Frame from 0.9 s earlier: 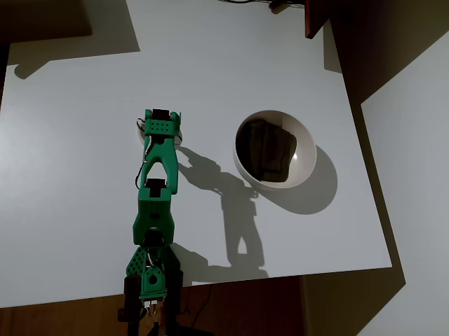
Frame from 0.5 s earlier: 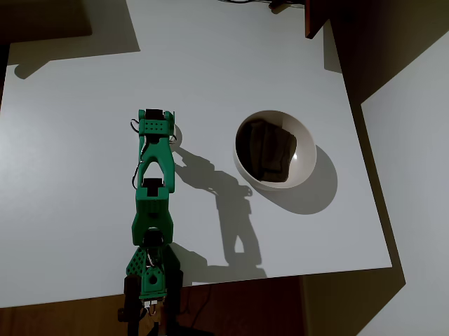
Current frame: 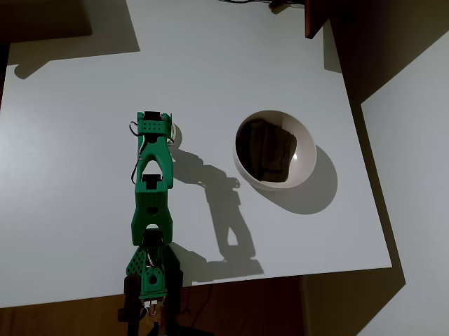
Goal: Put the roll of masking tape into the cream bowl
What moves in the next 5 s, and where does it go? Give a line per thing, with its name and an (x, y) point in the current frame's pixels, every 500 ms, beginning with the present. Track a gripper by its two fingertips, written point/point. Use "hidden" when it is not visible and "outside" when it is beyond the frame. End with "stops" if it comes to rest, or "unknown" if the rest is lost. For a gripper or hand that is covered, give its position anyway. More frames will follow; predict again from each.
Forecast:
roll of masking tape: (156, 130) (152, 132) (151, 131) (181, 120) (211, 108) (235, 114) (254, 131) (274, 148) (272, 158) stops
gripper: (154, 152)/(156, 140) (151, 152)/(151, 149) (149, 148)/(149, 145) (145, 126)/(145, 123) (189, 123)/(190, 120) (252, 134)/(254, 132) (271, 155)/(273, 153) (268, 165)/(270, 163) (270, 166)/(274, 163) (270, 166)/(270, 166) (256, 141)/(256, 141)

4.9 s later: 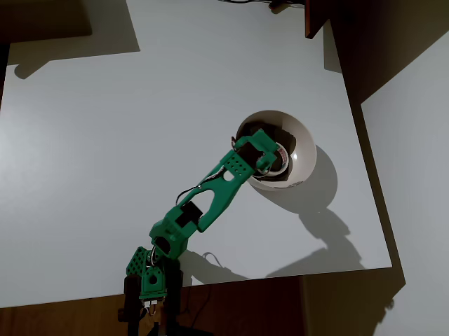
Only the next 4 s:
gripper: (263, 148)/(263, 148) (209, 134)/(209, 134) (158, 153)/(158, 153) (150, 170)/(150, 170) (151, 181)/(151, 181) (150, 190)/(150, 190) (151, 197)/(151, 197) stops

